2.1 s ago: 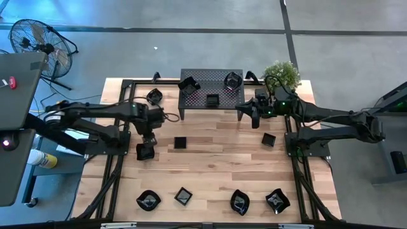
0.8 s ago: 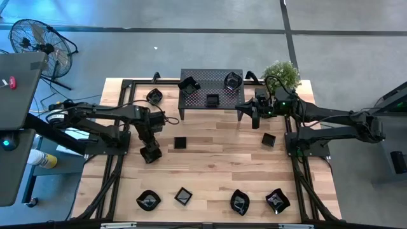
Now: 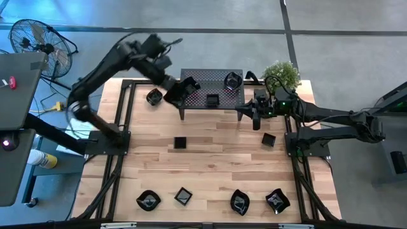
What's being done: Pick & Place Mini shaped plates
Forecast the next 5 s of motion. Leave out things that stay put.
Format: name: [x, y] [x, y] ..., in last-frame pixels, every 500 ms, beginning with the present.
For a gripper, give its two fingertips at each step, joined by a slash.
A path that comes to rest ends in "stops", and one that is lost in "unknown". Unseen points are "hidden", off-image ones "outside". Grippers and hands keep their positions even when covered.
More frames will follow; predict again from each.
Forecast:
black wavy square dish: [176, 97] [184, 86] [188, 83] stops
black leaf-shaped dish: [240, 202] [240, 202] [240, 202] [240, 202] [240, 202] [240, 202] [240, 202] [240, 202] [240, 202] [233, 184] [227, 165]
robot's left gripper: [172, 87]/[172, 87] [181, 76]/[181, 76] [182, 73]/[182, 73] [183, 75]/[184, 76] [184, 70]/[186, 71] [197, 87]/[197, 87] [173, 101]/[173, 101] [166, 108]/[166, 108] stops
robot's right gripper: [235, 109]/[235, 109] [235, 109]/[235, 109] [235, 109]/[235, 109] [235, 109]/[235, 109] [235, 111]/[235, 111] [246, 136]/[246, 136] [250, 170]/[251, 170] [247, 197]/[250, 195] [245, 201]/[247, 199] [245, 200]/[245, 200] [234, 161]/[234, 161]

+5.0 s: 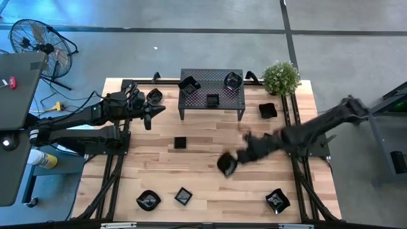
black leaf-shaped dish: [227, 165] [232, 98] [233, 79] stops
small black square dish: [180, 142] [180, 142] [180, 142] [180, 142] [180, 142] [180, 142] [180, 142] [181, 142] [185, 141] [197, 116] [213, 99]
robot's left gripper: [165, 107]/[165, 107] [165, 105]/[165, 105] [165, 105]/[165, 105] [165, 107]/[165, 107] [166, 120]/[166, 120] [167, 125]/[167, 125] [170, 138]/[172, 139] [175, 142]/[177, 142] [183, 138]/[183, 138] [190, 110]/[190, 110] [208, 96]/[208, 96]
robot's right gripper: [234, 161]/[234, 161] [243, 90]/[243, 90] [240, 77]/[240, 77] [241, 77]/[243, 77] [244, 94]/[245, 93] [252, 136]/[252, 136] [239, 140]/[239, 140] [238, 138]/[238, 138] [237, 138]/[237, 138] [236, 135]/[236, 135] [235, 129]/[236, 129]

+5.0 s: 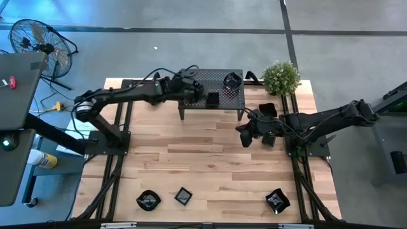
small black square dish: [268, 140] [268, 140] [268, 140] [268, 140] hidden hidden [268, 140] hidden [265, 151] [262, 151] [255, 151]
robot's left gripper: [208, 96]/[208, 96] [207, 93]/[208, 93] [207, 93]/[208, 93] [206, 95]/[209, 94] [206, 95]/[206, 95] [188, 103]/[188, 103] [172, 114]/[172, 114] stops
robot's right gripper: [235, 129]/[236, 129] [235, 128]/[235, 128] [235, 128]/[235, 128] [235, 127]/[235, 127] [235, 129]/[235, 129] [241, 139]/[241, 139] [265, 177]/[265, 174] [261, 149]/[265, 145] [265, 147]/[268, 143] [262, 143]/[262, 143] [250, 142]/[250, 142]

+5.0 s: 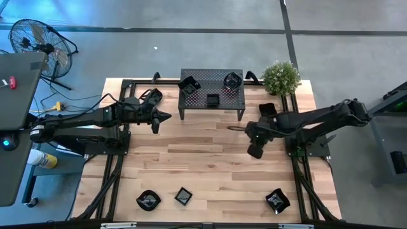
small black square dish: [255, 151] [259, 141] [259, 141] [258, 142] [256, 143] [243, 129] [216, 99] stops
robot's left gripper: [171, 115]/[171, 115] [171, 115]/[171, 115] [171, 116]/[171, 116] [171, 116]/[171, 116] [171, 116]/[171, 116] [171, 116]/[171, 116] [171, 115]/[171, 115] [171, 115]/[171, 115] [171, 117]/[171, 117] [165, 132]/[165, 132] [148, 162]/[148, 162]
robot's right gripper: [250, 142]/[250, 142] [257, 139]/[260, 135] [260, 134]/[262, 132] [259, 139]/[260, 137] [259, 139]/[259, 139] [247, 124]/[247, 124] [220, 96]/[220, 96] [217, 95]/[217, 95] [218, 92]/[220, 92] [220, 105]/[221, 105] [218, 128]/[218, 128]

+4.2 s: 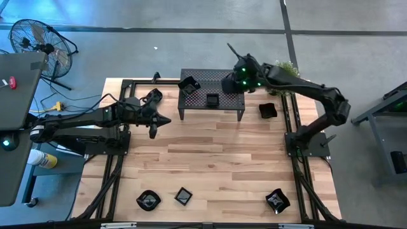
black leaf-shaped dish: [148, 200] [148, 200] [148, 200] [148, 201] [151, 201] [168, 180] [198, 146] [208, 147] stops
robot's left gripper: [171, 121]/[171, 121] [157, 146]/[157, 146] [146, 171]/[146, 174] [149, 187]/[149, 193] [150, 195]/[149, 195] [165, 168]/[165, 168] [193, 145]/[193, 145] [204, 147]/[204, 147] [200, 145]/[203, 145] [196, 135]/[196, 136] [179, 125]/[179, 125]
robot's right gripper: [223, 92]/[226, 92] [215, 119]/[215, 119] [223, 128]/[223, 128] [227, 126]/[227, 126] [227, 126]/[228, 126] [231, 127]/[231, 127] [243, 120]/[243, 120] [243, 119]/[243, 118] [244, 119]/[244, 119] [238, 129]/[238, 129] [220, 146]/[222, 146]

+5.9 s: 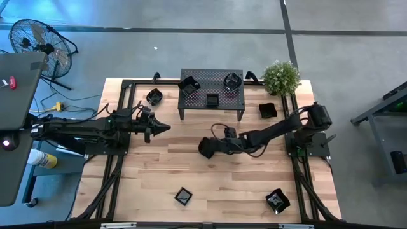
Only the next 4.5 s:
black leaf-shaped dish: [207, 148] [223, 108] [233, 83] stops
robot's right gripper: [215, 147]/[215, 147] [222, 118]/[222, 118] [245, 82]/[245, 82] [239, 81]/[240, 81] [255, 88]/[258, 88] [271, 111]/[271, 111] [279, 111]/[279, 111] [274, 112]/[277, 111] [272, 118]/[275, 118] [272, 115]/[272, 115]

